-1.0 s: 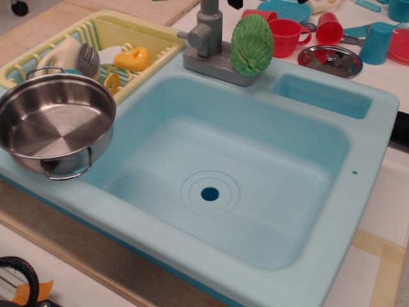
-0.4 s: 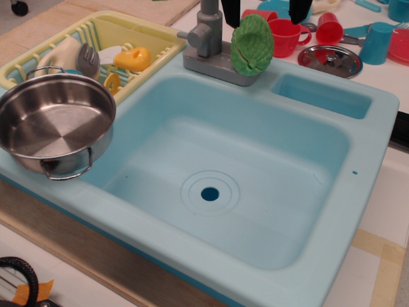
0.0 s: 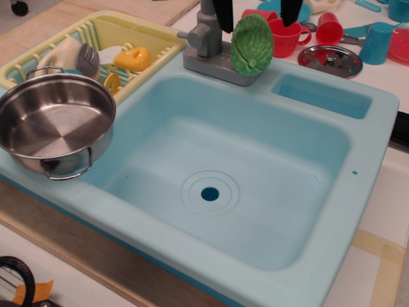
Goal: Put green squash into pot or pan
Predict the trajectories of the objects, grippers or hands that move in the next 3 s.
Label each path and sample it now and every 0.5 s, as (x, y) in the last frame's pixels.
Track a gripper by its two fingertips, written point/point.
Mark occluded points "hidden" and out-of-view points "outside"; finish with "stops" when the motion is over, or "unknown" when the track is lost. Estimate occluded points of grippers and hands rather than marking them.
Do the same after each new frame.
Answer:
bumpy green squash: (252, 45) (249, 45) (250, 47) (235, 56) (211, 56) (128, 51) (72, 58)
black robot gripper: (229, 33)/(287, 26) (222, 53)/(277, 45) (227, 69)/(277, 61) (211, 78)/(262, 68) (186, 84)/(243, 68) (111, 91)/(167, 56) (62, 103)/(116, 61)

